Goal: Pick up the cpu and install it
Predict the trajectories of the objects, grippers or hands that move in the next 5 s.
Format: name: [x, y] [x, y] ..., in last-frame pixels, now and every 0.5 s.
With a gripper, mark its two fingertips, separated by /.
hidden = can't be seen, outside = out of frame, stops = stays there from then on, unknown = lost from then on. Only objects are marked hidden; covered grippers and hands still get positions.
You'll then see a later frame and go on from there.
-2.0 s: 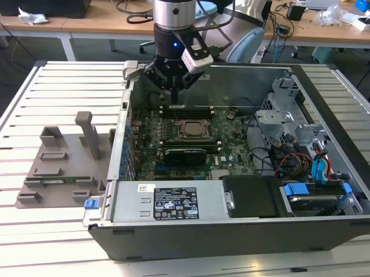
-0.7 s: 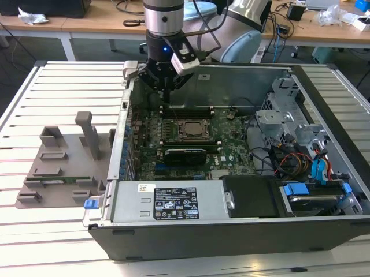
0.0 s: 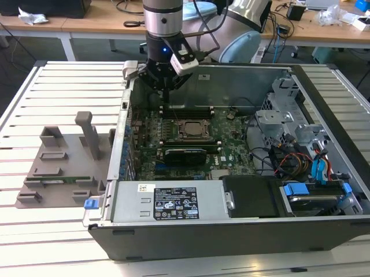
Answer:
thin metal CPU socket lever: [175, 113] [176, 112] [178, 112] [178, 112] [178, 112] [179, 112] [179, 112] [180, 112] [185, 113] [190, 115] [190, 115]
gripper: [167, 102]/[166, 102] [174, 103]/[174, 103] [175, 103]/[175, 103] [175, 103]/[175, 103] [176, 103]/[176, 103] [177, 103]/[176, 103] [177, 103]/[177, 103] [178, 103]/[178, 103] [180, 103]/[180, 103] stops

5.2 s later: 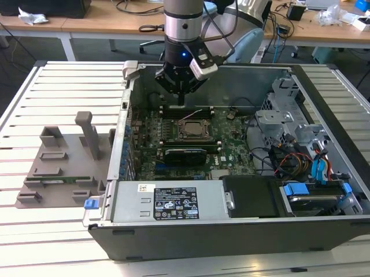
gripper: [181, 105]/[181, 105] [181, 108]/[181, 108] [181, 110]/[181, 110] [182, 112]/[182, 112] [183, 114]/[183, 114] [184, 114]/[184, 114] [185, 115]/[185, 115] [186, 116]/[186, 116] [188, 117]/[188, 117] [190, 118]/[190, 118] [192, 119]/[192, 119]

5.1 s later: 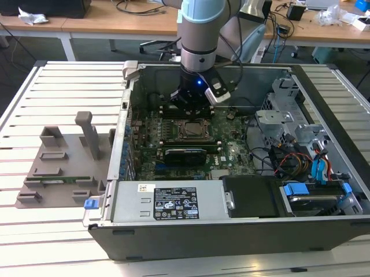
gripper: [192, 119]/[192, 119] [193, 120]/[193, 120] [194, 121]/[194, 121] [196, 121]/[195, 121] [195, 120]/[195, 120] [196, 119]/[196, 119] [198, 119]/[198, 119] [199, 119]/[199, 119] [200, 116]/[200, 116] [201, 120]/[201, 120] [202, 124]/[202, 124]

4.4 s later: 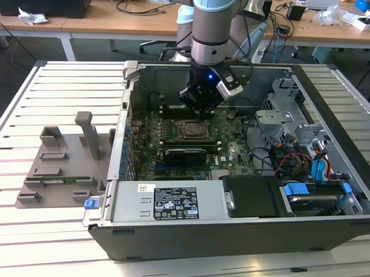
gripper: [201, 120]/[201, 120] [202, 123]/[201, 123] [202, 124]/[202, 124] [203, 120]/[203, 120] [204, 115]/[203, 116] [204, 112]/[204, 112] [205, 109]/[204, 109] [205, 108]/[205, 108] [205, 106]/[205, 106] [205, 104]/[205, 104] [206, 102]/[205, 103]

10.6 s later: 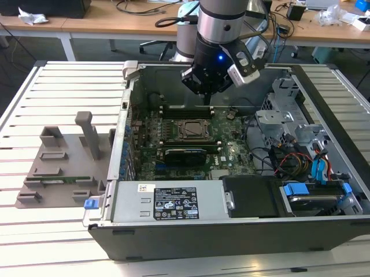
gripper: [206, 105]/[206, 105] [206, 108]/[206, 108] [207, 110]/[206, 110] [207, 111]/[206, 111] [207, 113]/[206, 113] [206, 119]/[206, 119] [204, 124]/[204, 124] [201, 128]/[201, 128] [198, 131]/[197, 131] [192, 135]/[192, 135] [184, 139]/[184, 139]

